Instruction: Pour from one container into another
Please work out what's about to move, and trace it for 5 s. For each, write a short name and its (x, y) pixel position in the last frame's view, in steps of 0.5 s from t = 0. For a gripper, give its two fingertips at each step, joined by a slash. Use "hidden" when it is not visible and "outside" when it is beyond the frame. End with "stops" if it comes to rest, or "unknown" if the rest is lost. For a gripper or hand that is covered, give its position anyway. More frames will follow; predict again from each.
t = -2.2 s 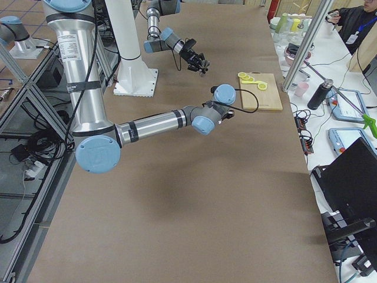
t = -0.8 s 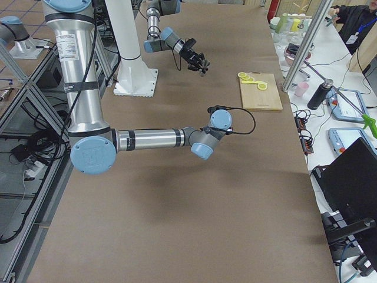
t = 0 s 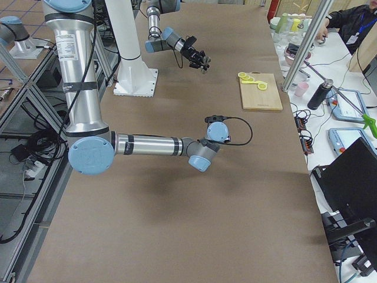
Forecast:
steel jigger: (206, 65) (208, 59) (211, 53) (215, 45) (216, 41) (217, 39) (217, 37) (215, 37) (213, 38) stops
robot's left gripper: (211, 67)/(209, 69) (213, 61)/(212, 63) (216, 55)/(215, 57) (219, 47)/(217, 48) (220, 44)/(219, 46) (222, 41)/(221, 43) (219, 37)/(219, 39) (217, 35)/(217, 36) (215, 38)/(215, 39) (214, 39)/(214, 40) (213, 37)/(211, 42)
robot's right gripper: (211, 143)/(220, 142) (211, 146)/(220, 145) (212, 142)/(221, 141) (210, 134)/(219, 133) (206, 131)/(214, 131) (203, 128)/(211, 128) (201, 126)/(209, 126) (199, 124)/(207, 124) (199, 123)/(206, 123) (198, 123)/(206, 123) (195, 123)/(210, 123)

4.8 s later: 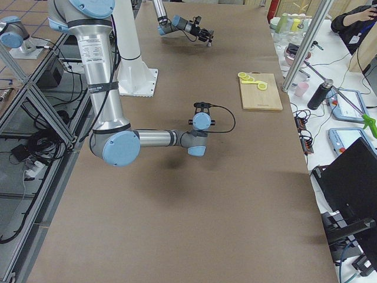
robot's left gripper: (214, 38)/(213, 42) (211, 34)/(209, 40) (203, 30)/(199, 35) (200, 24)/(196, 29) (205, 18)/(202, 22) (209, 8)/(209, 13) outside/(207, 4) outside stops
robot's right gripper: (196, 123)/(208, 123) (196, 123)/(211, 123) (195, 122)/(210, 123) (190, 123)/(205, 126) (197, 128)/(212, 136) (208, 141)/(221, 154) (210, 159)/(217, 176) (203, 166)/(203, 186) (199, 170)/(197, 190) (201, 179)/(199, 199) (200, 183)/(198, 203)

